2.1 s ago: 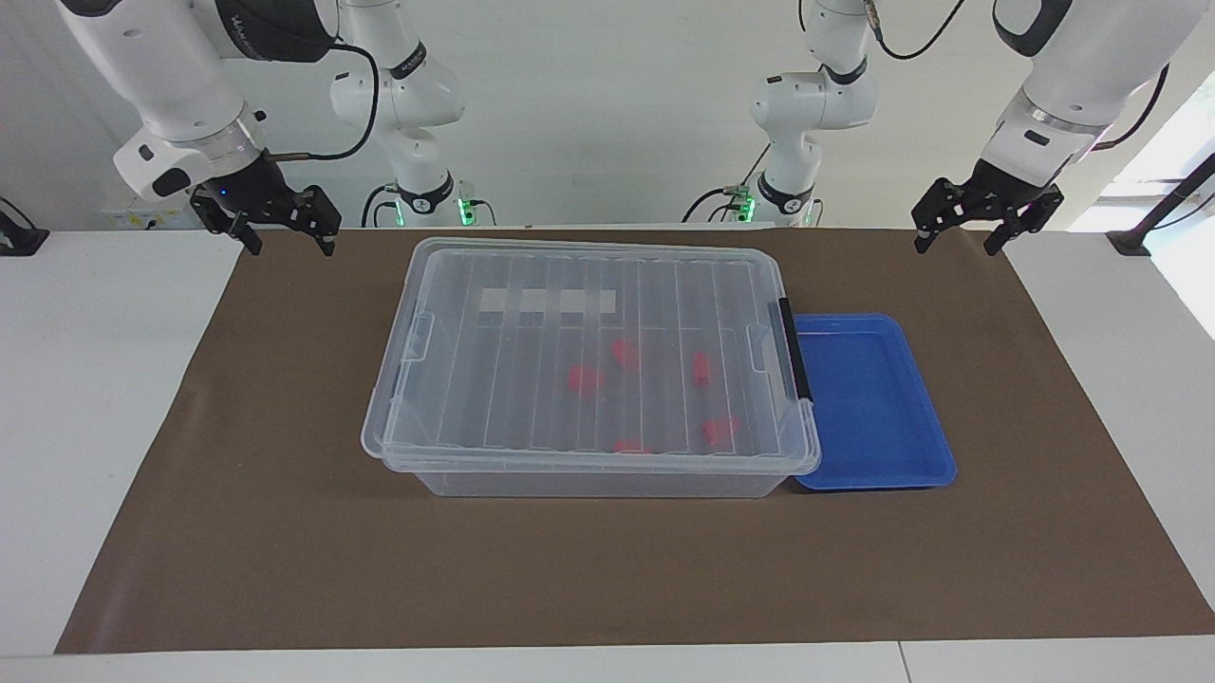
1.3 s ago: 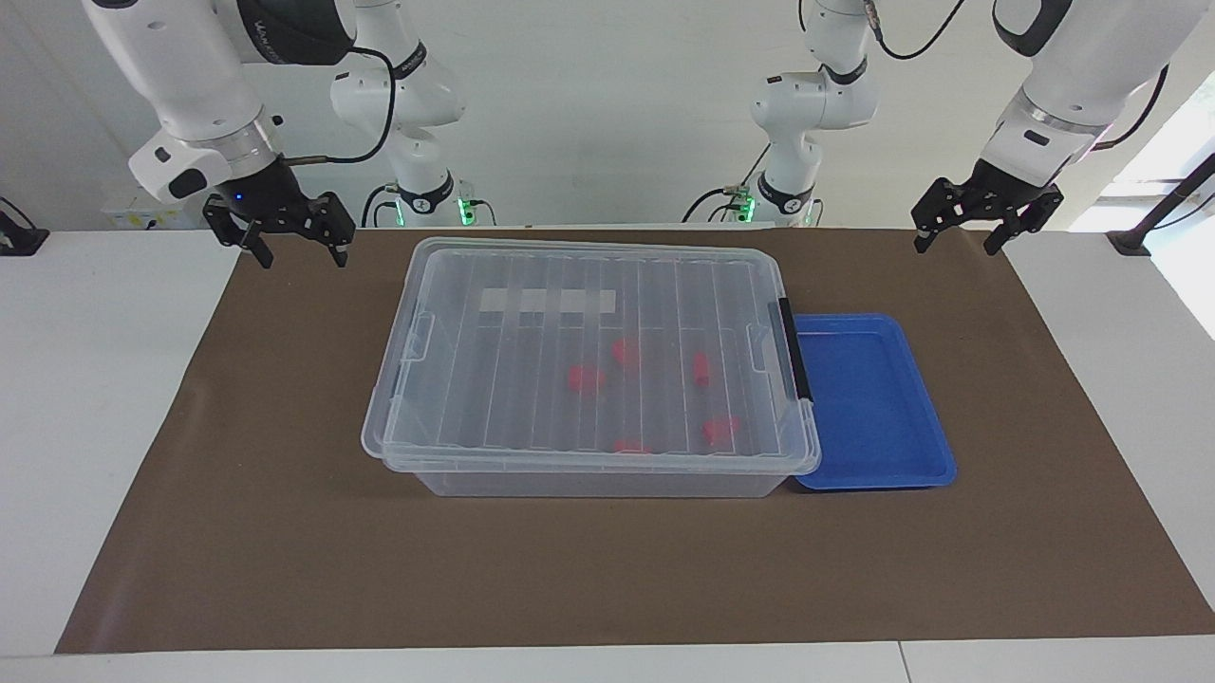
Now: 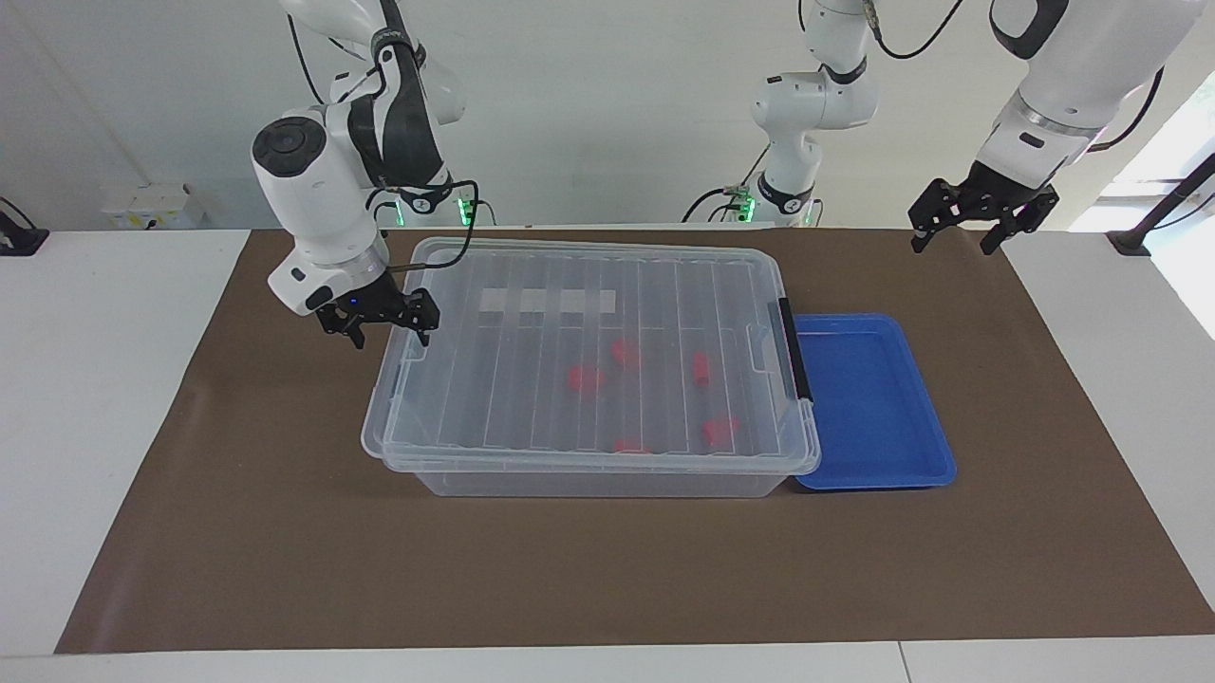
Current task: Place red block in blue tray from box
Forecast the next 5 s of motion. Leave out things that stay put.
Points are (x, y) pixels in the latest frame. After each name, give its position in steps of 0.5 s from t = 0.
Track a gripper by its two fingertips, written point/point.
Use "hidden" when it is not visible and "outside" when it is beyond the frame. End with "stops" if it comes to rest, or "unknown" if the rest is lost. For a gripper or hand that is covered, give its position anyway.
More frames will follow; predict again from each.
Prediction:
clear plastic box lid: (592, 349) (592, 349) (589, 349) (569, 347) (551, 347) (525, 346) (499, 345) (474, 344) (450, 343) (433, 342) (428, 341)
robot's left gripper: (923, 245)/(988, 246) (923, 244)/(988, 245) (923, 246)/(988, 247) (923, 247)/(988, 248) (919, 251)/(984, 252) (919, 250)/(984, 251) (893, 255)/(959, 256) (795, 280)/(858, 280) (749, 297)/(809, 299) (726, 308)/(784, 309) (691, 345)/(746, 345)
robot's right gripper: (363, 343)/(423, 341) (357, 341)/(416, 336) (342, 341)/(402, 335) (320, 342)/(380, 335) (305, 343)/(366, 334) (272, 343)/(333, 332) (251, 342)/(312, 329) (229, 340)/(291, 326) (207, 337)/(269, 321) (194, 334)/(257, 318) (190, 333)/(252, 316)

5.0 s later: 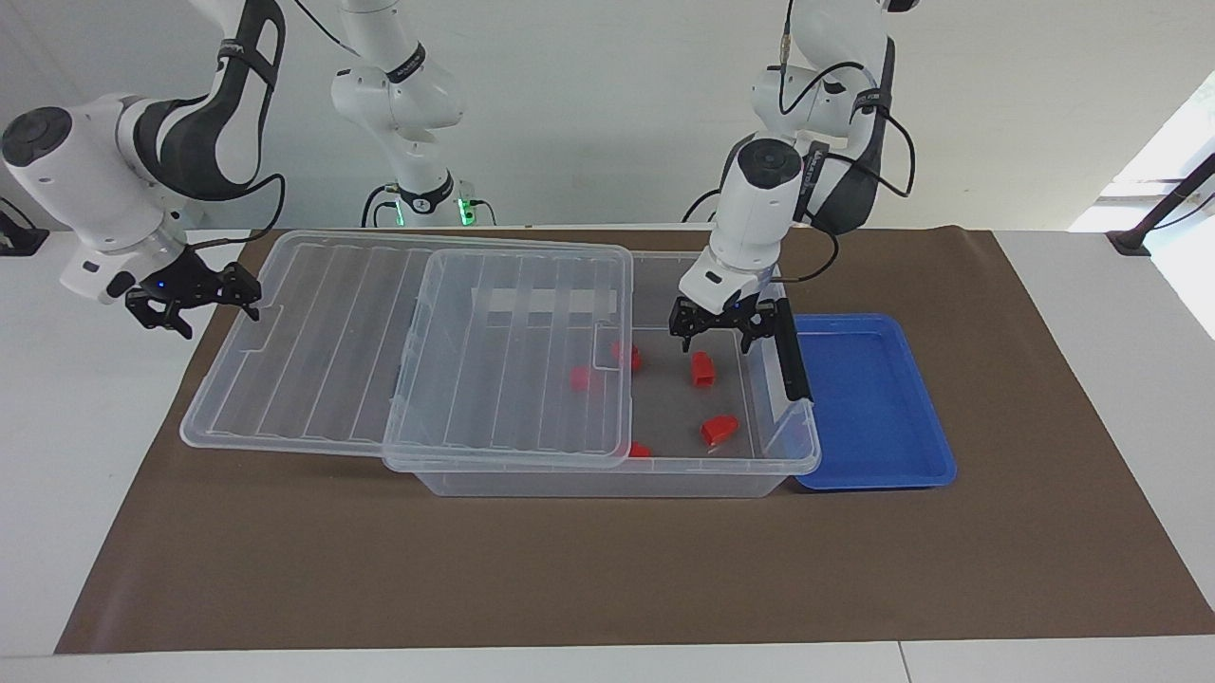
clear plastic box lid: (427, 341) (427, 341) (427, 341) (427, 341) (427, 341) (427, 341) (427, 341) (427, 341) (444, 344) (468, 345) (496, 346)
red block: (702, 370) (702, 370) (700, 370) (700, 363) (729, 332) (803, 306) (867, 343) (867, 387) (857, 395) stops
robot's left gripper: (689, 349)/(743, 350) (679, 365)/(730, 366) (679, 378)/(716, 377) (682, 376)/(700, 375) (710, 337)/(729, 335) (786, 308)/(806, 306) (864, 345)/(885, 344) (857, 395)/(876, 394) (842, 404)/(866, 403) (854, 377)/(908, 374) (890, 319)/(952, 317)
robot's right gripper: (190, 333)/(252, 316) (190, 333)/(252, 317) (186, 334)/(249, 317) (180, 322)/(246, 306) (144, 300)/(206, 289) (160, 294)/(174, 292) (195, 314)/(196, 314) (224, 323)/(225, 323) (238, 327)/(238, 327) (260, 332)/(261, 332) (289, 338)/(290, 338)

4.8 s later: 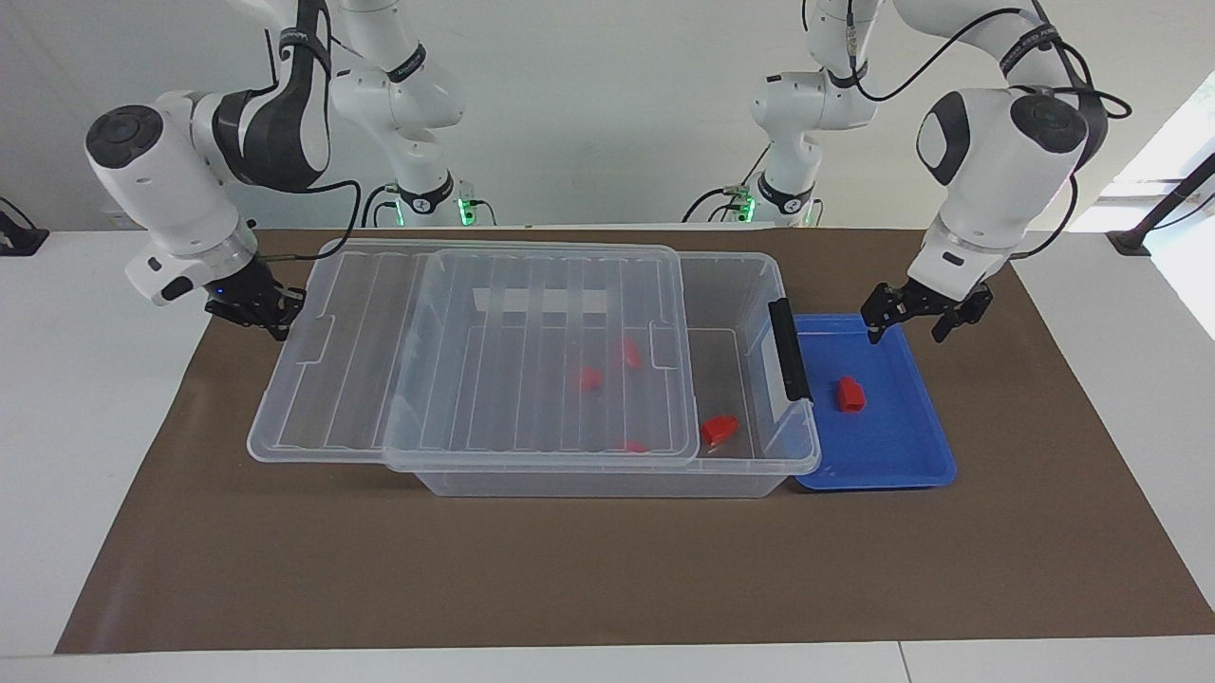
clear plastic box lid: (488, 345) (511, 347) (530, 347) (554, 347) (569, 347) (581, 349) (587, 349) stops
robot's left gripper: (880, 337)/(940, 334) (912, 285)/(977, 282) (935, 266)/(1002, 263) (938, 259)/(1004, 256) stops
robot's right gripper: (282, 335)/(282, 335) (306, 339)/(306, 339) (329, 342)/(330, 342) (348, 343)/(348, 343) (367, 342)/(367, 342) (376, 341)/(377, 341) (381, 341)/(381, 341) (382, 340)/(382, 340) (386, 340)/(386, 340) (350, 333)/(375, 332) (275, 280)/(341, 281)

